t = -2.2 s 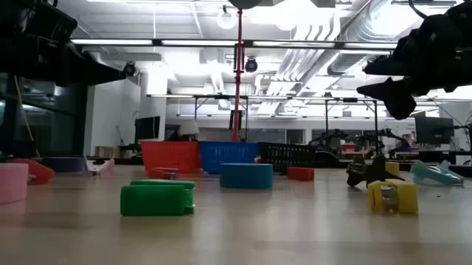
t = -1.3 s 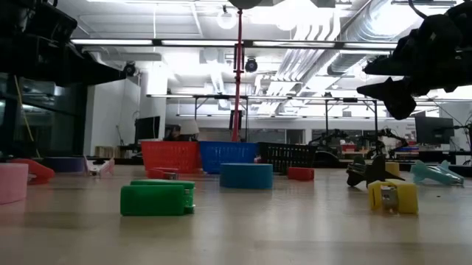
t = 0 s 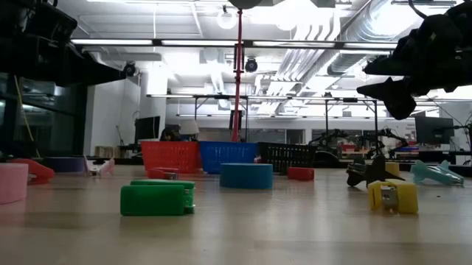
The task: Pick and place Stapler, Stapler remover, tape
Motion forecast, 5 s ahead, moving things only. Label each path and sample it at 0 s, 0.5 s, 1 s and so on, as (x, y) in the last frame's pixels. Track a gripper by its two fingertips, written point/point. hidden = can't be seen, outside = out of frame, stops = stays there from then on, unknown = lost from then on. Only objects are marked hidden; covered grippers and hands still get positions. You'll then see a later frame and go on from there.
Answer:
robot's right gripper: (364, 73)/(358, 89) (364, 73)/(358, 89) (364, 72)/(358, 89) (361, 30)/(355, 48) (338, 57)/(340, 71) (331, 88)/(339, 97) (326, 102)/(337, 114) (353, 122)/(369, 129) (378, 143)/(396, 145) (393, 162)/(412, 163) (385, 173)/(405, 175)

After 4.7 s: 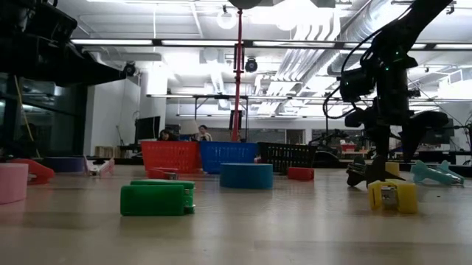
yellow tape roll: (385, 170) (385, 170) (386, 165) (354, 139) (311, 122) (289, 128) (285, 138) (283, 144) hidden hidden hidden
robot's right gripper: (390, 163)/(409, 163) (387, 176)/(406, 177) (397, 175)/(399, 175) (356, 140)/(358, 140) (310, 128)/(311, 129) (293, 136)/(295, 136) (290, 144)/(292, 145) (288, 152)/(292, 153) (286, 152)/(295, 153) (281, 140)/(293, 142) (309, 110)/(318, 111)

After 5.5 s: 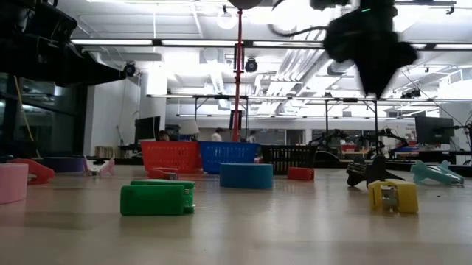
dark blue tape roll: hidden hidden hidden hidden hidden hidden (379, 108) (311, 110) (287, 121) (281, 136) (283, 138)
robot's right gripper: (373, 97)/(382, 101) (464, 110)/outside outside outside outside outside (367, 102)/(365, 102) (317, 114)/(315, 114) (297, 127)/(295, 127) (295, 141)/(293, 141) (298, 143)/(296, 143)

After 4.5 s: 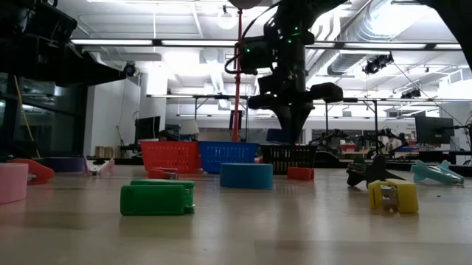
dark blue tape roll: (281, 136) (283, 138) (284, 145) (284, 146) (284, 146) (284, 147) hidden hidden hidden hidden hidden
robot's right gripper: (295, 141)/(293, 141) (298, 143)/(296, 143) (298, 150)/(296, 150) (300, 150)/(298, 150) (300, 150)/(297, 150) (299, 150)/(296, 150) (303, 148)/(290, 149) (295, 123)/(288, 125) (285, 111)/(290, 118) (273, 112)/(287, 118) (253, 141)/(284, 149)

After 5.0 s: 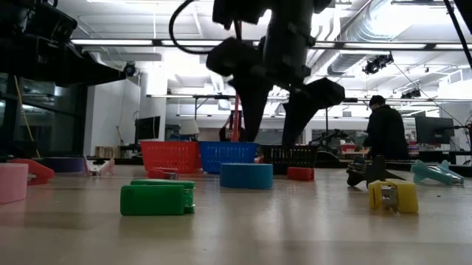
light blue tape roll: (246, 176) (246, 176) (254, 176) (262, 159) (270, 142) (279, 124) (285, 127) (286, 131) (286, 137) (285, 143) (285, 146)
robot's right gripper: (253, 141)/(284, 149) (254, 166)/(288, 171) (269, 175)/(287, 176) (276, 161)/(277, 161) (285, 120)/(286, 120) (291, 124)/(292, 124) (294, 127)/(295, 127) (294, 130)/(295, 130) (294, 144)/(296, 144) stops

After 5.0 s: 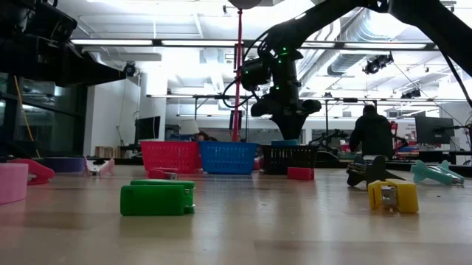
robot's right gripper: (293, 145)/(295, 144) (293, 145)/(294, 144) (293, 154)/(295, 154) (284, 154)/(286, 154) (283, 154)/(287, 154) (279, 139)/(290, 139) (287, 127)/(298, 128) (288, 122)/(299, 123) (305, 154)/(318, 155) (299, 168)/(312, 168) (297, 167)/(310, 168)

